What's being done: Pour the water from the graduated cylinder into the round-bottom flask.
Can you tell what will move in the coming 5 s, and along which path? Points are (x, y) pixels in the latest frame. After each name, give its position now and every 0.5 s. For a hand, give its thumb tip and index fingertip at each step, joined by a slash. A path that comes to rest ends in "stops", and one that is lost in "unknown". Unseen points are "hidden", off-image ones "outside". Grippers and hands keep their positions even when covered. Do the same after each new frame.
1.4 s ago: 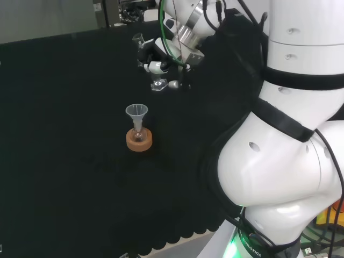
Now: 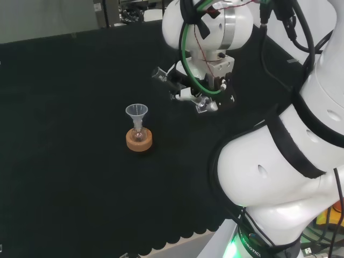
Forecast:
clear graduated cylinder: (180, 89) (177, 94) (174, 98) (171, 96) (168, 93) (163, 85) (171, 97) (174, 99) (174, 98) (173, 97) (172, 95)
black and white robot hand: (173, 75)/(169, 86) (168, 83)/(165, 93) (165, 88)/(162, 98) (161, 88)/(159, 98) (157, 86)/(156, 96) (152, 79)/(151, 89) (159, 91)/(158, 101) (162, 95)/(161, 104) (161, 94)/(161, 103) stops

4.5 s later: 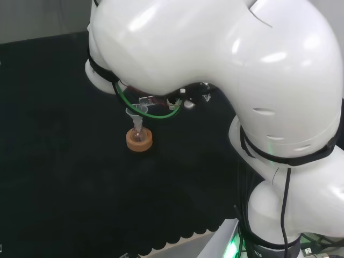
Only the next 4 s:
black and white robot hand: (160, 94)/(160, 103) (159, 93)/(160, 102) (158, 92)/(159, 101) (157, 90)/(159, 99) (156, 89)/(158, 98) stops

